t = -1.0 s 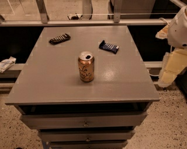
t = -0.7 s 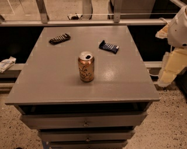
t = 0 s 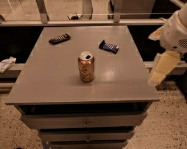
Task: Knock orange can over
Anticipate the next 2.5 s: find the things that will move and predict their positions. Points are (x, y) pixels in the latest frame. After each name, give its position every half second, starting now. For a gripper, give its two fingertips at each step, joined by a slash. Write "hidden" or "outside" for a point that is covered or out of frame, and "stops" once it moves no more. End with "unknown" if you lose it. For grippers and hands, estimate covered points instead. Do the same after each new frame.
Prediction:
orange can: (86, 67) (86, 67) (86, 67) (86, 66) (85, 65) (84, 60)
robot gripper: (151, 84)/(150, 38) (129, 81)/(132, 40) (106, 77)/(115, 43) (94, 75)/(105, 42) (83, 68)/(98, 38) (75, 56)/(93, 29)

